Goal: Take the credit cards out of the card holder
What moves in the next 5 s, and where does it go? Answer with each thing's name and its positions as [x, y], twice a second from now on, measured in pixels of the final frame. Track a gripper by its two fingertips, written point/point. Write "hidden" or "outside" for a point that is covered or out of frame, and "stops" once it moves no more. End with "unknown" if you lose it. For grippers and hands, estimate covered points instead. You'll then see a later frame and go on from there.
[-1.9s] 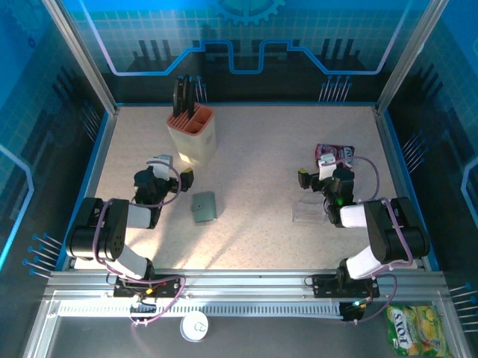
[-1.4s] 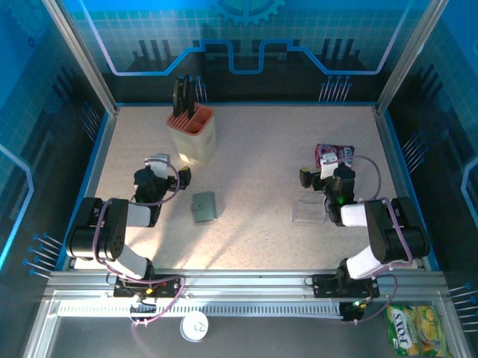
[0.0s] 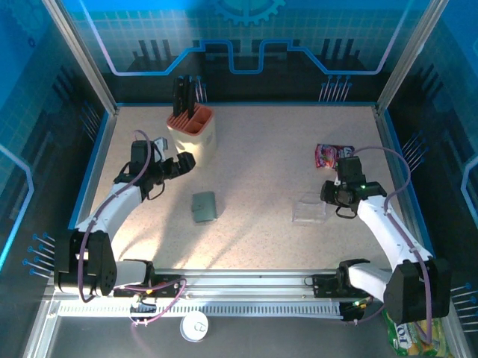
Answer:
green card holder: [204, 207] [204, 207] [204, 207] [204, 207] [204, 207] [208, 209] [219, 216] [229, 223] [240, 229] stops
clear plastic card stand: [309, 207] [307, 207] [305, 206] [299, 201] [276, 180] [262, 168] stops
robot's left gripper: [171, 169]/[192, 160] [175, 171]/[194, 161] [175, 171]/[194, 161] [175, 179]/[194, 168] [188, 193]/[206, 183] [197, 203]/[215, 195] [211, 210]/[229, 201] [216, 217]/[234, 207] [226, 225]/[244, 218] [208, 200]/[223, 190] [202, 196]/[217, 185]
robot's right gripper: [326, 193]/[335, 196] [323, 199]/[328, 200] [323, 201]/[326, 201] [312, 189]/[313, 189] [274, 157]/[275, 157] [275, 161]/[275, 161] [275, 161]/[278, 161] [274, 165]/[277, 165] [271, 170]/[278, 170] [237, 229]/[243, 227] [226, 248]/[231, 244]

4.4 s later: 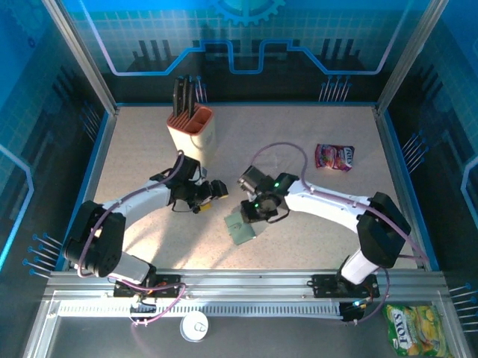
green card holder: [240, 227] [240, 227] [241, 223] [241, 218] [243, 221] [249, 226] stops
robot's left gripper: [211, 205]/[227, 196] [202, 196]/[216, 185] [207, 193]/[220, 182] [229, 195]/[240, 189] [232, 214]/[243, 209] [236, 232]/[246, 226] [236, 230]/[243, 225] [231, 225]/[237, 220] [236, 227]/[241, 224] [245, 228]/[245, 228] [246, 229]/[246, 229]
robot's right gripper: [247, 218]/[253, 217] [223, 245]/[229, 242] [234, 242]/[240, 238] [262, 226]/[268, 223] [262, 215]/[268, 214] [260, 220]/[266, 220] [252, 225]/[259, 224] [251, 228]/[259, 226] [255, 227]/[256, 227] [253, 227]/[254, 227] [262, 223]/[263, 223]

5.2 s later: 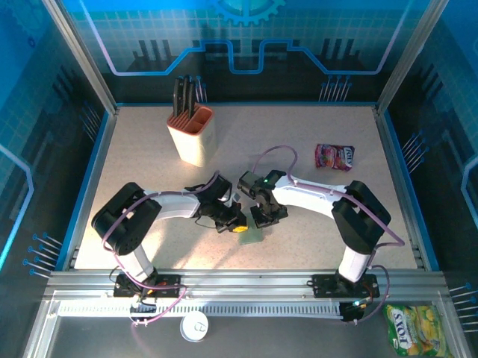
robot's left gripper: [246, 229]/[246, 229] [241, 226]/[242, 226] [231, 225]/[231, 225] [234, 225]/[234, 225] [243, 228]/[243, 228] [245, 230]/[245, 230] [247, 231]/[247, 231] [249, 231]/[249, 231] [249, 230]/[249, 230] [244, 229]/[246, 228] [237, 220]/[241, 218]
robot's right gripper: [268, 224]/[269, 224] [253, 226]/[256, 225] [244, 228]/[252, 225] [251, 227]/[252, 226] [251, 226]/[252, 226] [258, 224]/[258, 224] [262, 222]/[262, 222] [278, 217]/[278, 217] [279, 215]/[282, 214] [262, 218]/[273, 216] [265, 219]/[269, 218]

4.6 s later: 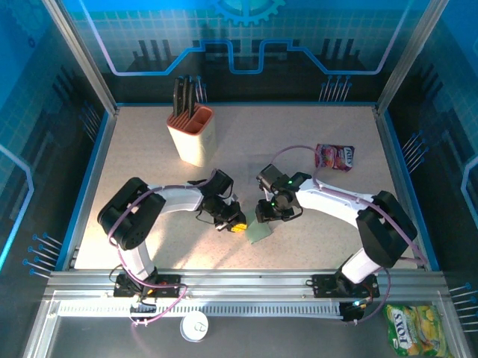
green card holder: [256, 226] [257, 223] [257, 220] [256, 215] [252, 214] [255, 215] stops
robot's left gripper: [243, 229]/[245, 227] [237, 217]/[241, 215] [230, 202]/[234, 200] [223, 190]/[227, 188] [227, 194]/[230, 193] [238, 212]/[239, 211] [237, 218]/[237, 218] [236, 219]/[236, 219] [236, 214]/[237, 214] [241, 212]/[241, 212] [241, 214]/[241, 214]
robot's right gripper: [262, 219]/[273, 217] [266, 219]/[268, 219] [269, 214]/[270, 214] [264, 203]/[264, 203] [260, 201]/[260, 201] [285, 213]/[286, 213] [282, 215]/[282, 215] [285, 216]/[289, 215] [279, 199]/[289, 198] [254, 204]/[268, 205] [247, 213]/[256, 215]

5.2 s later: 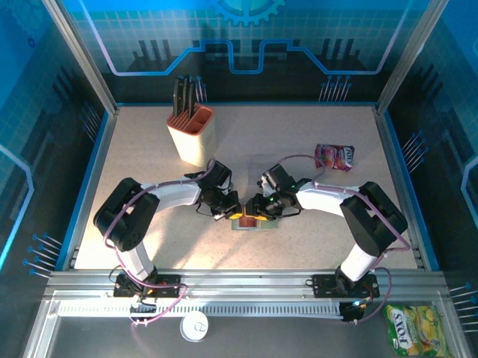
red credit card: [247, 216] [247, 216] [248, 216] [250, 216] [250, 216] [251, 216] [251, 216] [252, 215] [257, 212] [267, 204] [268, 189]
robot's right gripper: [247, 214]/[255, 217] [248, 214]/[254, 216] [251, 215]/[257, 217] [253, 215]/[260, 216] [255, 215]/[262, 217] [256, 216]/[262, 218] [254, 216]/[258, 217] [256, 215]/[258, 215] [263, 212]/[263, 212] [269, 202]/[270, 202] [273, 187]/[273, 187]

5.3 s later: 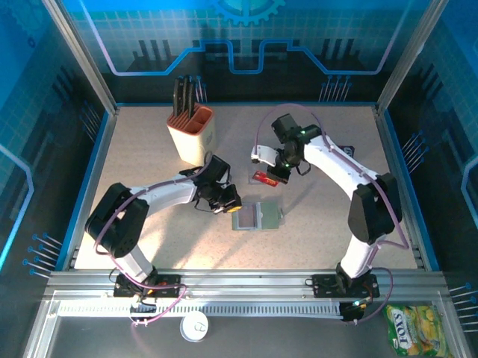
red credit card: [266, 179] [266, 163] [263, 170] [263, 173] [263, 175] [263, 175] [263, 175] hidden hidden hidden hidden
robot's left gripper: [238, 208]/[240, 207] [234, 208]/[236, 207] [233, 210]/[234, 210] [233, 211]/[234, 210] [233, 210]/[234, 210] [234, 211]/[234, 211] [232, 216]/[232, 216] stops
robot's right gripper: [269, 177]/[269, 177] [268, 161]/[268, 161] [266, 168]/[266, 167] [266, 165]/[266, 162] [264, 164]/[266, 161] [265, 180]/[268, 179] [251, 200]/[253, 200] [241, 210]/[249, 211] [242, 215]/[249, 216] [246, 217]/[254, 218] [247, 217]/[255, 218]

